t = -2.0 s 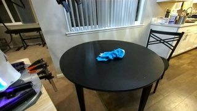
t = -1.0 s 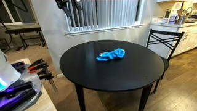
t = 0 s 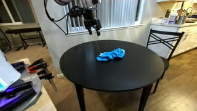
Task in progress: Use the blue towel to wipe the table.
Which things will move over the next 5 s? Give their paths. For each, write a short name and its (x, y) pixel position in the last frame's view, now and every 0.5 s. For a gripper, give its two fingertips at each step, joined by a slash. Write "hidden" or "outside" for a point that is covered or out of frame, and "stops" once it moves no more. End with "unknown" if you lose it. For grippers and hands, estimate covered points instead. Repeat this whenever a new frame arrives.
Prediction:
gripper: (99, 36)/(92, 35) (100, 38)/(95, 36) (99, 38)/(94, 36) (102, 39)/(97, 37) (111, 43)/(103, 42) (116, 43)/(107, 43) (117, 44)/(108, 43) (117, 46)/(109, 45) (119, 51)/(111, 50) (119, 55)/(114, 54) (117, 56)/(115, 56)

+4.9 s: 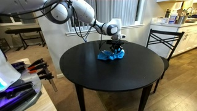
blue towel: (111, 55) (106, 53) (97, 52) (98, 53) (107, 56) (115, 59) (119, 61) (118, 61) (115, 60) (112, 58) (103, 55)
gripper: (117, 56)/(115, 56) (112, 54)/(111, 54) (102, 52)/(101, 51) (98, 51)/(97, 51) (108, 53)/(107, 53) (122, 61)/(121, 60) (125, 62)/(124, 62) (125, 62)/(124, 62) (121, 60)/(120, 60) (117, 58)/(116, 58) (108, 55)/(107, 55)

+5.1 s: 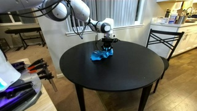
blue towel: (102, 55) (94, 52) (83, 51) (81, 51) (93, 51) (104, 54) (116, 57) (117, 57) (112, 57) (109, 57) (107, 58)
gripper: (107, 54)/(106, 54) (99, 52)/(98, 52) (88, 51)/(87, 51) (86, 51)/(85, 51) (98, 52)/(97, 52) (115, 57)/(114, 56) (126, 60)/(125, 60) (123, 59)/(122, 59) (117, 58)/(113, 57) (114, 59)/(107, 57) (113, 57)/(105, 55)

